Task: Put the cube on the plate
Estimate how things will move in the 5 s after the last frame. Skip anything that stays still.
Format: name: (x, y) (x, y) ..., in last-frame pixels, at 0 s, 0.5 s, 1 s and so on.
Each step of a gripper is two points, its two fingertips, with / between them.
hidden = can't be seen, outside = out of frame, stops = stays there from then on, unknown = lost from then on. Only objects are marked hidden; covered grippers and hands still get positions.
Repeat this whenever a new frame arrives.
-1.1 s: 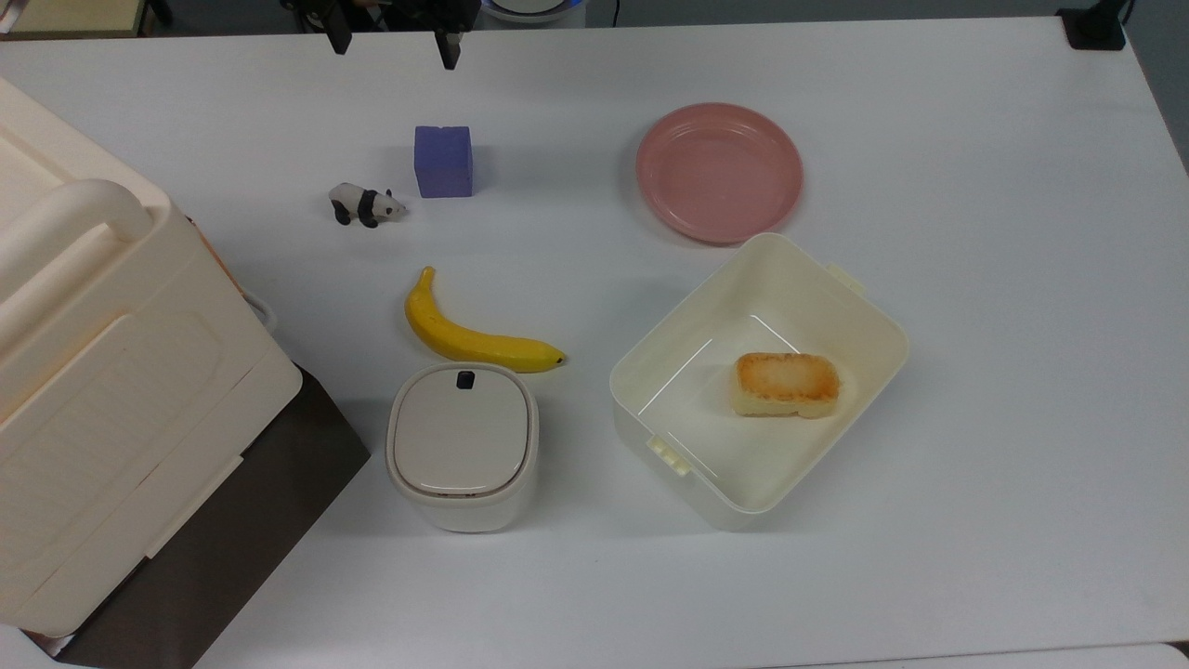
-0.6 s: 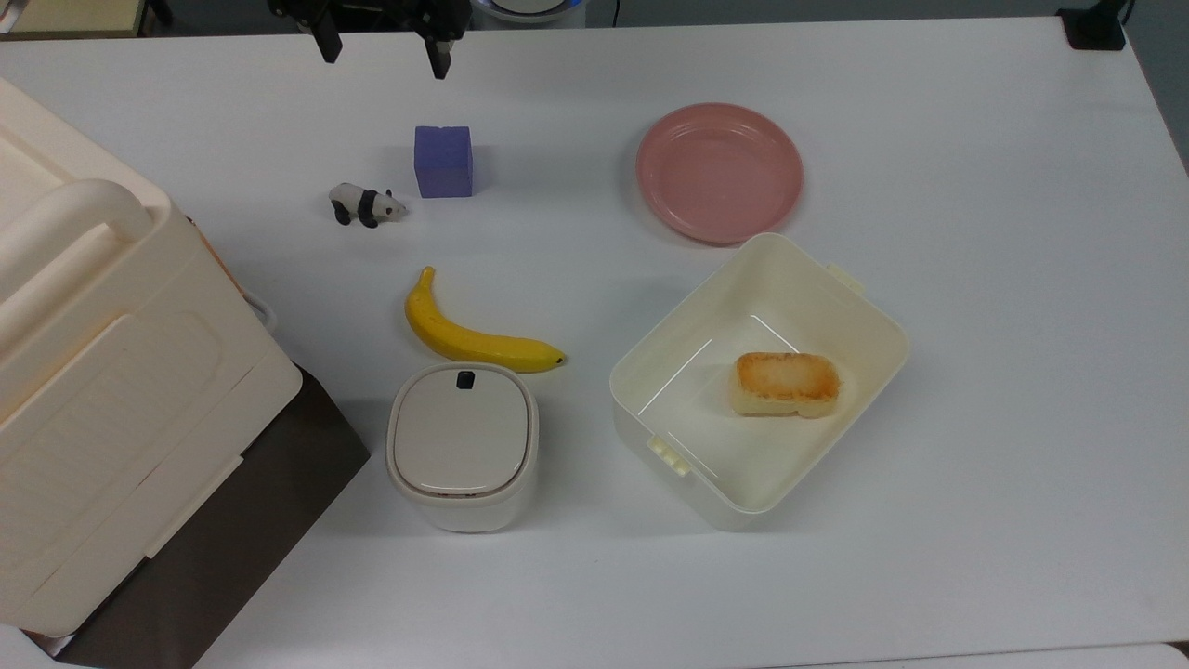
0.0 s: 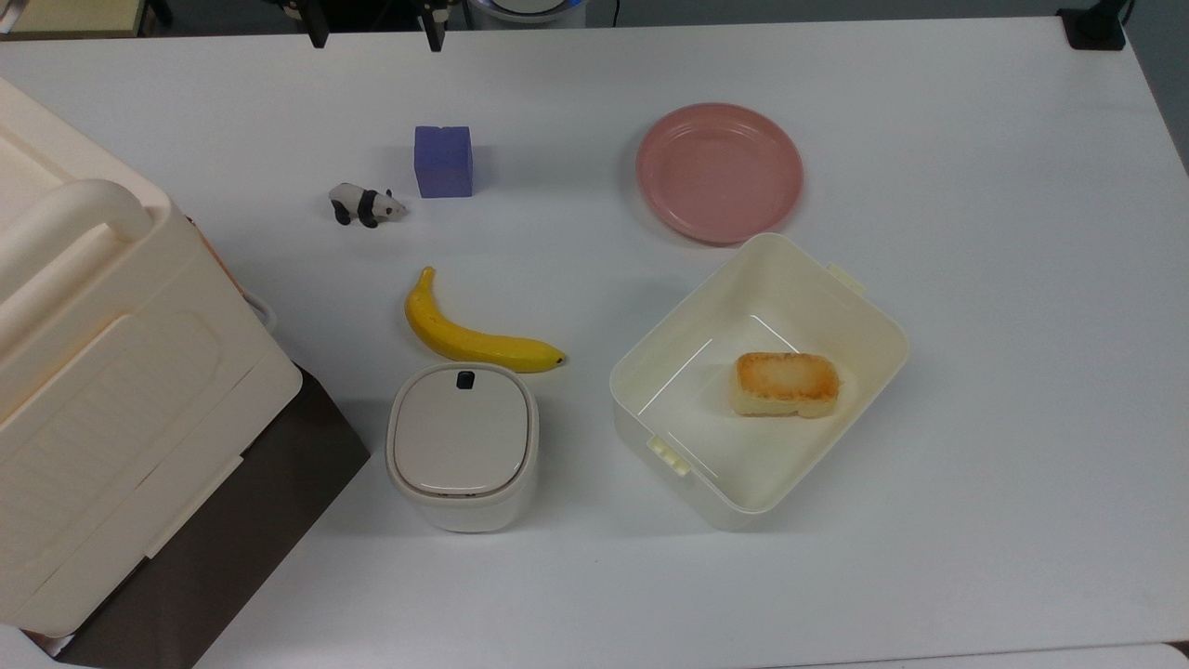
black gripper: (318, 46)/(437, 50) (309, 43)/(429, 41) (322, 44)/(439, 41) (329, 39)/(444, 35) (331, 39)/(446, 35) outside (397, 26)/(497, 25) (395, 70)/(489, 70) (407, 114)/(490, 114) (406, 143)/(483, 143) (407, 153)/(475, 153)

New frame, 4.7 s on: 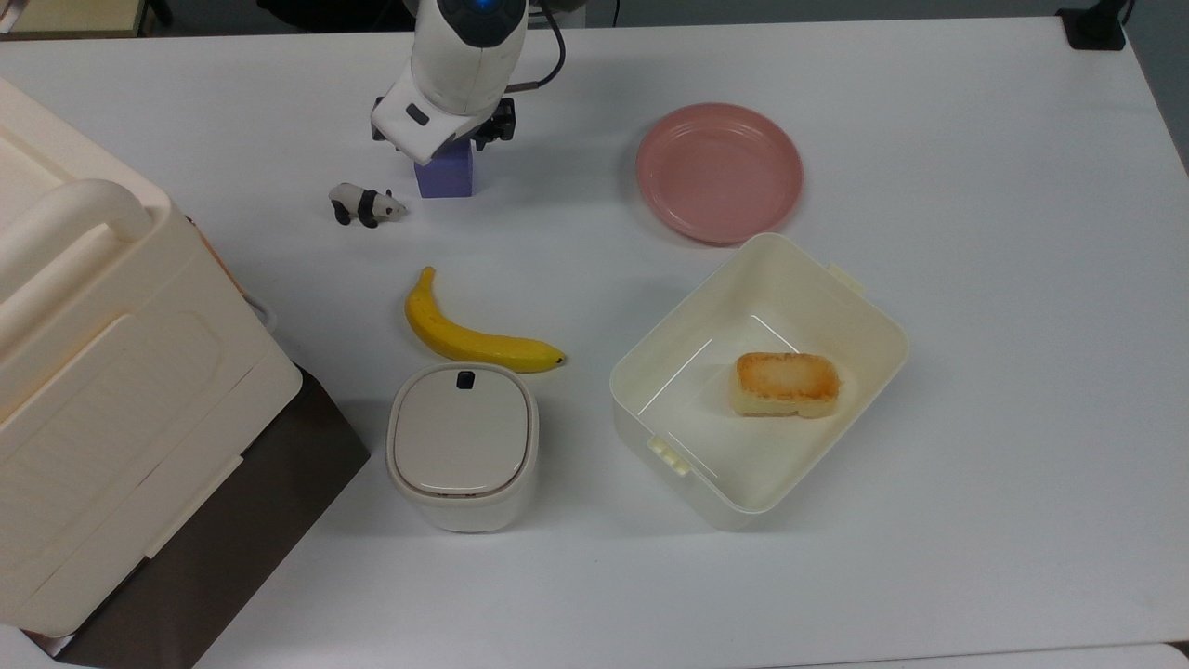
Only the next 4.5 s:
purple cube: (442, 162) (442, 163) (495, 158) (591, 148) (672, 136) (696, 162) (699, 180) stops
black gripper: (403, 151)/(479, 151) (411, 155)/(471, 155) (465, 147)/(523, 151) (562, 132)/(620, 136) (642, 119)/(702, 121) (656, 114)/(728, 121) (599, 94)/(687, 107) (472, 52)/(571, 73) outside outside

